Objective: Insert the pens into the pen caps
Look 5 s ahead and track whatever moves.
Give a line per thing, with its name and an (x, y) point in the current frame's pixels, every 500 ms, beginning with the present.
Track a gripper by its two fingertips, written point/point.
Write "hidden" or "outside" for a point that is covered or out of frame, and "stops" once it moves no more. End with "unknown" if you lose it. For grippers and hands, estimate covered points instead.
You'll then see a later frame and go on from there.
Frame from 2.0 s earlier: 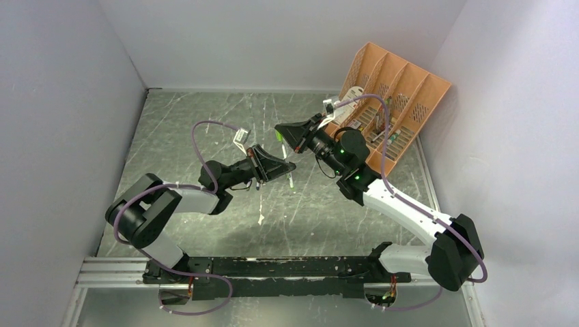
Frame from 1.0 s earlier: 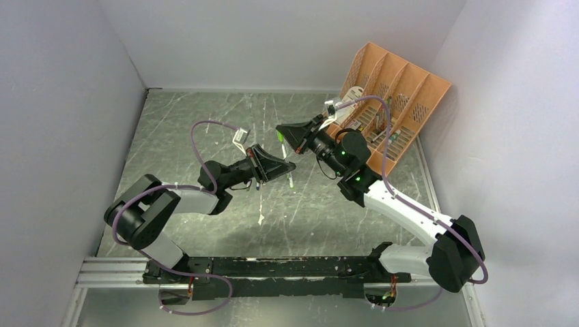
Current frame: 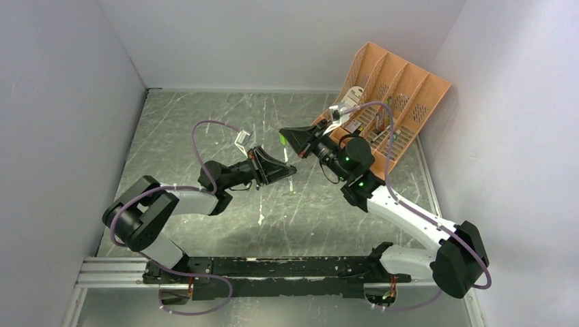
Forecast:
light green pen cap: (282, 139) (285, 141) (287, 140) (286, 135) (288, 136) (297, 159) (307, 182) (310, 190) hidden hidden hidden
white pen with light green tip: (289, 170) (289, 171) (288, 169) (285, 171) (280, 174) (272, 171) (264, 168) stops
robot's left gripper: (295, 169)/(295, 169) (295, 172)/(295, 172) (295, 169)/(295, 169) (293, 166)/(293, 166) (287, 185)/(287, 185) (273, 171)/(273, 171) (267, 167)/(267, 167) stops
robot's right gripper: (283, 129)/(283, 129) (285, 133)/(286, 133) (287, 131)/(288, 131) (287, 129)/(287, 128) (291, 123)/(291, 123) (302, 178)/(303, 178) (303, 184)/(311, 183) (311, 186)/(311, 186) (309, 186)/(317, 185) (305, 187)/(310, 186) (305, 190)/(311, 189)

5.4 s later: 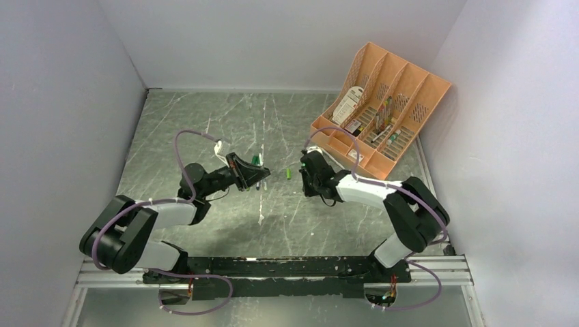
white pen with light green tip: (262, 171) (287, 194) (295, 193) (297, 188) (299, 189) stops
robot's left gripper: (269, 172)/(269, 172) (293, 194)/(293, 194) (302, 195)/(302, 195) (304, 189)/(304, 189) stops
robot's right gripper: (305, 189)/(306, 188) (306, 150)/(307, 150) (298, 147)/(299, 147) (298, 149)/(299, 149) (298, 151)/(298, 150) (299, 154)/(299, 153) stops

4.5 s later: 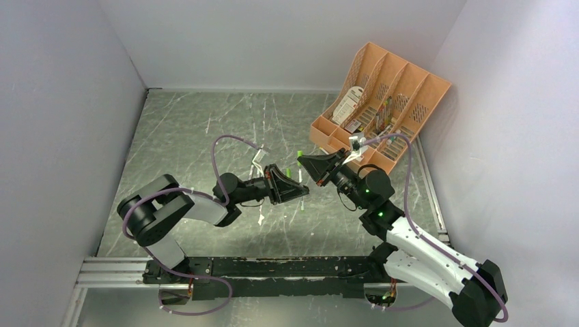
light green pen cap: (299, 156) (299, 158) (299, 161) (303, 153) (302, 149) (299, 153) (301, 155) (307, 153) (310, 147) (280, 143) (271, 155)
white pen with light green tip: (301, 190) (301, 189) (301, 186) (302, 175) (298, 167) (295, 164) (297, 165) (300, 165) (302, 161) (276, 160) (267, 170)
robot's left gripper: (308, 191)/(308, 191) (308, 189)/(308, 189) (307, 188)/(307, 188) (307, 179)/(307, 179) (302, 167)/(302, 167) (299, 170)/(299, 170) (300, 168)/(300, 168) (306, 166)/(306, 166) (308, 164)/(308, 164) (277, 156)/(277, 156) (268, 168)/(269, 168)
robot's right gripper: (300, 157)/(301, 156) (300, 158)/(301, 157) (300, 161)/(301, 160) (301, 162)/(304, 161) (296, 160)/(307, 154) (295, 147)/(304, 144) (299, 148)/(300, 147) (306, 149)/(307, 149) (310, 147)/(311, 146) (301, 154)/(315, 154) (296, 169)/(310, 170)

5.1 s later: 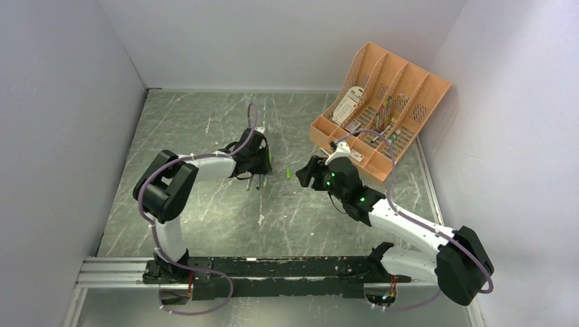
white pen with orange tip: (333, 159) hidden hidden (333, 159) (333, 159) (333, 159) (329, 161) (326, 162) (323, 166) (315, 171) (305, 171)
robot's left gripper: (266, 170)/(271, 170) (264, 167)/(273, 167) (280, 158)/(284, 159) (288, 164)/(288, 164) (280, 169)/(280, 169) (274, 168)/(274, 168) (270, 168)/(270, 168) (265, 166)/(265, 166) (261, 164)/(266, 164) (277, 150)/(288, 150) (288, 157)/(295, 153)
robot's right gripper: (298, 172)/(313, 173) (313, 162)/(333, 165) (322, 165)/(343, 168) (331, 163)/(349, 167) (329, 160)/(348, 164) (330, 160)/(343, 163) (324, 165)/(330, 165) (321, 168)/(327, 169) (322, 170)/(323, 170) (314, 175)/(315, 175) (305, 174)/(306, 173)

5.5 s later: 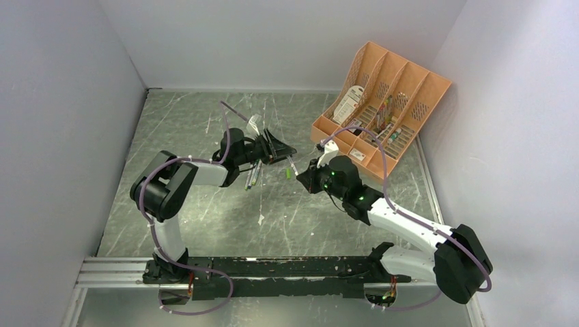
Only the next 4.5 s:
white pen with orange tip: (296, 171) (289, 167) (283, 163) (284, 159) (285, 158) (290, 159) (295, 153) (299, 148) (298, 147) (299, 141)
robot's left gripper: (291, 155)/(296, 151) (296, 151)/(296, 151) (279, 146)/(279, 146) (293, 152)/(293, 153) (295, 151)/(296, 152) (299, 155)/(299, 156) (289, 143)/(305, 168) (276, 117)/(284, 130) (291, 151)/(290, 152) (303, 155)/(303, 157)
robot's right gripper: (298, 176)/(299, 176) (297, 176)/(298, 176) (300, 171)/(306, 173) (306, 158)/(300, 167) (296, 150)/(287, 162) (287, 146)/(283, 150) (286, 143)/(285, 144) (299, 130)/(299, 131) (298, 128)/(298, 128) (290, 131)/(290, 131)

